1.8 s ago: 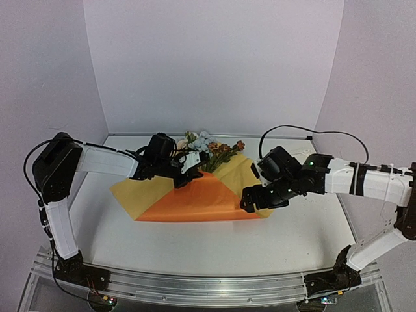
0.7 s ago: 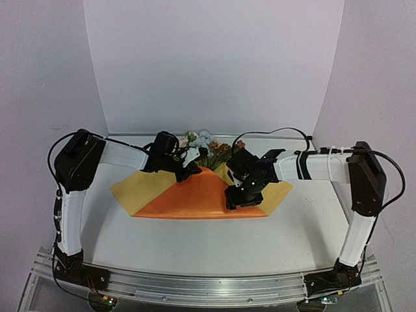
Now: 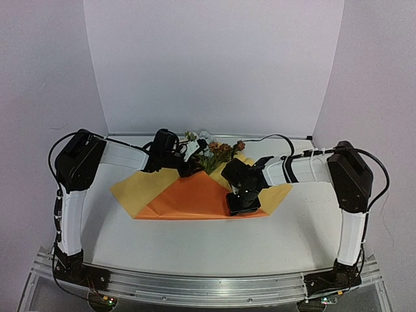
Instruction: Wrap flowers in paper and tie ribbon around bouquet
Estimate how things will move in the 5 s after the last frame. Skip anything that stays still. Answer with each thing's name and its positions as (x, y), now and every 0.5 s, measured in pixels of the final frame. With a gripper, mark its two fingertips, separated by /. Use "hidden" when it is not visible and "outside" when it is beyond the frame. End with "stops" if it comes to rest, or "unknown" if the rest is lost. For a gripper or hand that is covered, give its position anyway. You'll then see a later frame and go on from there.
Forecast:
left gripper: (202, 171)/(203, 168) (189, 155)/(192, 151) (180, 181)/(183, 177) (177, 209)/(179, 205) (175, 213)/(177, 210) (174, 218)/(176, 215) (174, 218)/(176, 215) (174, 218)/(176, 215) (172, 216)/(174, 214) (170, 215)/(172, 213) (185, 200)/(187, 197)
right gripper: (232, 214)/(229, 208) (236, 216)/(234, 209) (240, 214)/(238, 208) (241, 212)/(240, 207) (240, 213)/(239, 208) (240, 214)/(239, 209) (220, 215)/(219, 210) (201, 218)/(199, 213) (214, 215)/(212, 212) (231, 209)/(231, 207) (231, 207)/(231, 205)

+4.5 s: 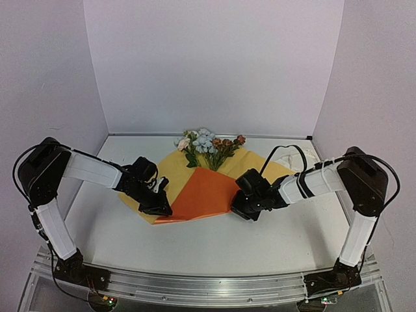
orange and yellow wrapping paper: (207, 183) (207, 183) (207, 183) (208, 184) (211, 186) (213, 189) stops
bunch of artificial flowers: (208, 155) (208, 155) (208, 155) (211, 156) (215, 157) (220, 159) stops
left gripper: (170, 215)/(172, 213) (185, 200)/(187, 197) (189, 213)/(191, 210) (184, 215)/(186, 212) (178, 214)/(180, 211) (174, 213)/(176, 210) (171, 215)/(173, 212) (168, 217)/(170, 214) (161, 219)/(163, 216) (162, 218)/(164, 215) (182, 211)/(184, 208)
right gripper: (231, 209)/(231, 207) (231, 207)/(231, 205) (235, 205)/(235, 203) (238, 208)/(237, 206) (239, 214)/(239, 212) (240, 219)/(240, 217) (240, 219)/(240, 217) (240, 219)/(240, 217) (240, 219)/(240, 217) (242, 218)/(242, 216) (248, 214)/(247, 212)

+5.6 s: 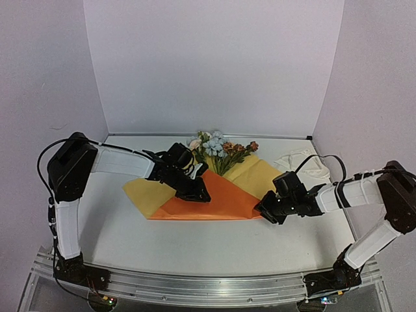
orange and yellow wrapping paper: (213, 189) (213, 189) (214, 189) (214, 189) (215, 189) (218, 196) (221, 199) stops
bunch of artificial flowers: (220, 159) (220, 159) (220, 159) (221, 159) (221, 159) (226, 164) (229, 166) stops
left gripper: (209, 201)/(211, 199) (210, 206)/(212, 203) (210, 206)/(212, 204) (211, 206)/(213, 203) (211, 205)/(213, 203) (214, 209)/(216, 206) (237, 207)/(239, 204) (249, 219)/(250, 217) (250, 221)/(251, 218) (251, 227)/(253, 224) (253, 233)/(255, 231)
right gripper: (255, 209)/(254, 207) (257, 210)/(256, 208) (263, 212)/(263, 210) (270, 213)/(270, 211) (278, 214)/(278, 213) (282, 222)/(282, 220) (286, 225)/(286, 223) (288, 227)/(288, 225) (289, 218)/(289, 216) stops

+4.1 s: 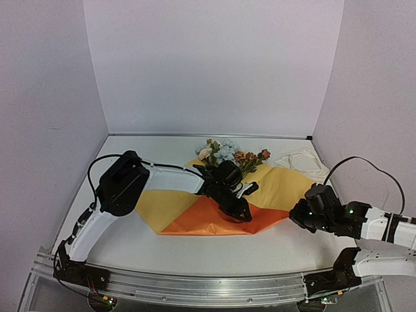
orange and yellow wrapping paper: (224, 199) (224, 200) (224, 201) (224, 201) (223, 202) (223, 202) (222, 202) (223, 203) (223, 203) (221, 203) (211, 202)
left gripper: (250, 221)/(252, 218) (252, 228)/(253, 225) (253, 234)/(255, 232) (254, 234)/(256, 231) (255, 229)/(257, 227) (256, 225)/(258, 222) (244, 225)/(246, 222) (223, 229)/(225, 226) (207, 233)/(208, 230) (203, 235)/(205, 233) (203, 232)/(205, 229)
right gripper: (289, 217)/(289, 214) (289, 217)/(289, 214) (288, 217)/(288, 214) (287, 217)/(287, 215) (286, 219)/(286, 217) (285, 220)/(285, 218) (285, 221)/(285, 219) (286, 221)/(286, 220) (286, 222)/(286, 220) (281, 220)/(280, 218) (249, 217)/(248, 215)

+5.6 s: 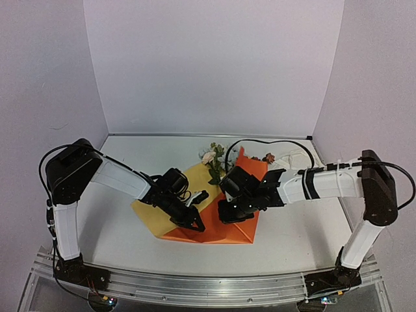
left gripper: (203, 231)/(205, 229) (202, 224)/(203, 221) (203, 196)/(205, 192) (210, 172)/(212, 169) (221, 175)/(223, 172) (224, 177)/(226, 174) (220, 179)/(222, 176) (216, 181)/(218, 177) (209, 190)/(211, 187) (206, 192)/(208, 189) (205, 192)/(207, 189)
right gripper: (222, 222)/(220, 219) (217, 223)/(215, 221) (213, 225)/(212, 222) (212, 226)/(211, 223) (215, 227)/(213, 224) (220, 225)/(217, 222) (228, 221)/(221, 217) (236, 216)/(226, 211) (241, 217)/(233, 212) (241, 218)/(233, 212) (237, 233)/(229, 229)

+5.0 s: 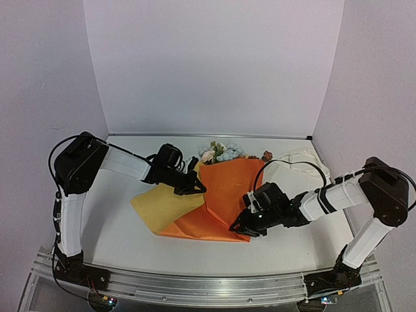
left gripper: (205, 192)/(207, 189) (207, 181)/(208, 178) (214, 194)/(216, 191) (216, 215)/(218, 212) (213, 216)/(215, 213) (211, 214)/(213, 212) stops
right gripper: (237, 233)/(229, 229) (234, 234)/(227, 230) (233, 235)/(226, 231) (234, 234)/(226, 230) (239, 218)/(231, 211) (242, 209)/(236, 200) (246, 202)/(242, 194) (250, 195)/(247, 186) (255, 183)/(252, 174) (260, 171)/(258, 162) (265, 166)/(261, 157)

